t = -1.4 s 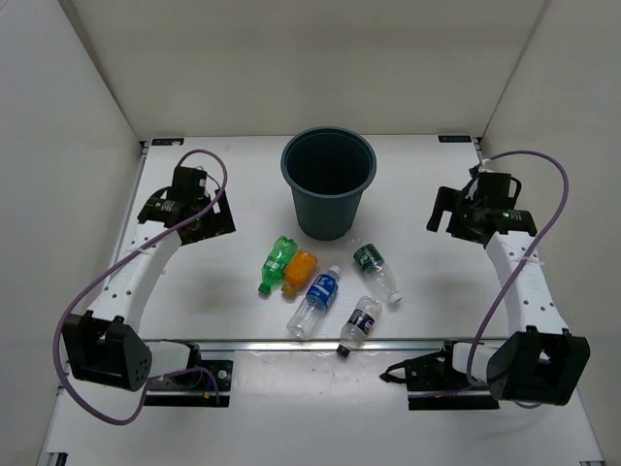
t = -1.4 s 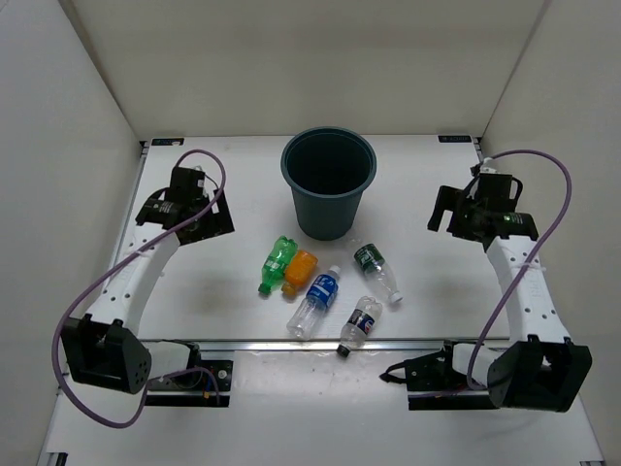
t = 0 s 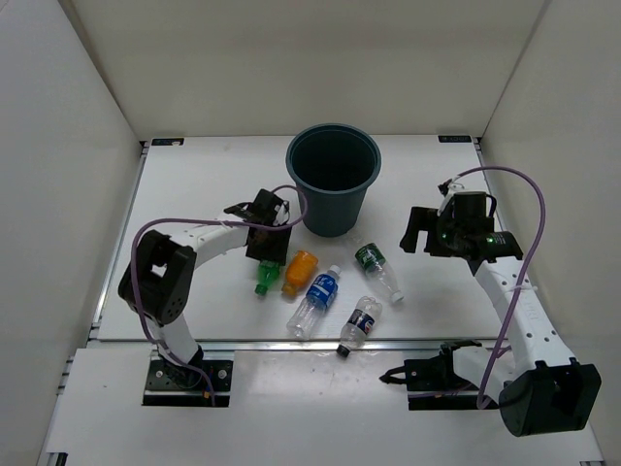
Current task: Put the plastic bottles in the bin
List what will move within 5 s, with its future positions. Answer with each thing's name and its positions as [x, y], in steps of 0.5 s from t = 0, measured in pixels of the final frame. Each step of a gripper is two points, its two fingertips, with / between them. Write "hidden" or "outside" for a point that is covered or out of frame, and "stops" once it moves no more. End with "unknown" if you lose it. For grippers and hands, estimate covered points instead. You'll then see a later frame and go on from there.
green plastic bottle: [271, 265] [265, 218] [305, 127] hidden hidden hidden hidden hidden hidden hidden hidden
clear bottle with green label: [374, 268] [374, 268] [374, 268] [374, 268] [374, 269] [400, 218] [351, 111] [339, 141] [330, 170] [342, 169] [343, 169]
orange bottle: [300, 272] [300, 272] [300, 272] [300, 272] [300, 272] [300, 272] [300, 272] [300, 272] [300, 272] [292, 272] [275, 193]
robot's left gripper: [264, 259]/[283, 262] [246, 206]/[269, 206] [305, 117]/[332, 120] [287, 126]/[323, 128] [203, 270]/[233, 257] [213, 277]/[242, 265] [224, 282]/[254, 274] [232, 274]/[263, 273] [273, 261]/[301, 270] [285, 268]/[305, 273] [264, 190]/[289, 195]
robot's right gripper: [403, 243]/[437, 247] [402, 250]/[435, 254] [395, 259]/[428, 260] [369, 263]/[400, 256] [365, 261]/[377, 257] [416, 217]/[434, 218] [334, 109]/[352, 103] [317, 137]/[349, 122] [409, 171]/[449, 175] [451, 221]/[488, 238] [440, 240]/[476, 255]

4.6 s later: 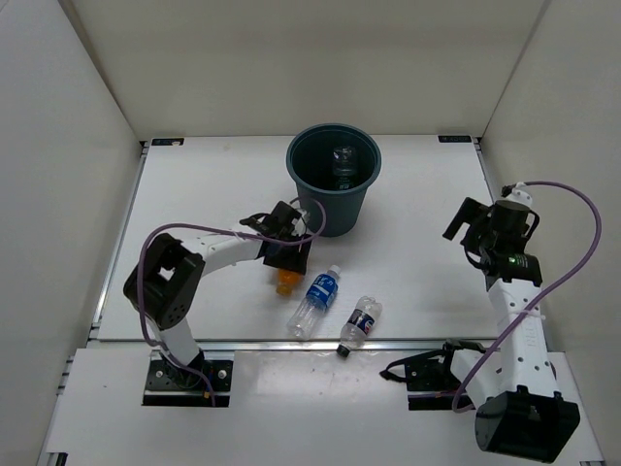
clear bottle with green label: [343, 169] [343, 169] [343, 169] [328, 183] stops
orange bottle: [290, 272] [275, 178] [328, 137] [316, 180] stops
small clear bottle with black cap: [360, 325] [360, 325] [360, 325] [360, 325] [358, 325] [357, 307] [341, 202] [341, 177] [345, 173] stops
clear bottle with blue label: [314, 302] [314, 302] [314, 302] [314, 302] [314, 302] [314, 302] [314, 302] [314, 302] [316, 302] [314, 300] [326, 260]
robot's left gripper: [283, 267]/[304, 272] [265, 168]/[291, 174] [314, 122]/[344, 125] [290, 129]/[325, 133] [227, 230]/[257, 226] [229, 262]/[259, 258] [229, 276]/[259, 273] [228, 279]/[258, 280] [280, 274]/[308, 285] [305, 289]/[330, 305] [326, 278]/[341, 290]
robot's right gripper: [451, 226]/[487, 243] [438, 242]/[473, 256] [402, 267]/[437, 275] [362, 307]/[397, 307] [348, 315]/[383, 318] [351, 299]/[371, 301] [330, 185]/[351, 178] [334, 128]/[359, 121] [398, 139]/[438, 138] [451, 244]/[487, 260] [453, 242]/[488, 258]

